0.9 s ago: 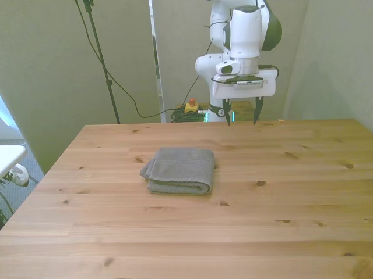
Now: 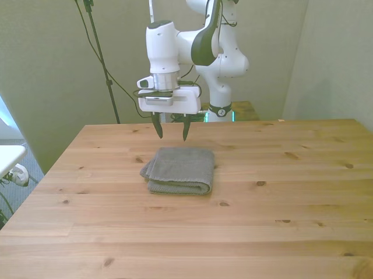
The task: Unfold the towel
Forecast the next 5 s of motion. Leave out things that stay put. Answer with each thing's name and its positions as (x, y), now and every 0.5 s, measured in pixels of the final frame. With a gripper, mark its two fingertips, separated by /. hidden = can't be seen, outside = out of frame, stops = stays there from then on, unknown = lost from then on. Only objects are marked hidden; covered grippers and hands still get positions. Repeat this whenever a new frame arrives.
gray towel: (181, 171) (181, 171) (181, 171) (181, 171) (181, 171) (181, 171) (188, 171) (197, 171) (206, 171) (213, 174) (219, 177)
gripper: (162, 135)/(183, 138) (147, 142)/(166, 144) (156, 151)/(175, 147) (156, 151)/(175, 146) (158, 152)/(172, 148) (161, 153)/(169, 150) (164, 149)/(165, 149) (175, 142)/(176, 142) (231, 127)/(231, 127) (245, 138)/(245, 138) (241, 138)/(247, 136)

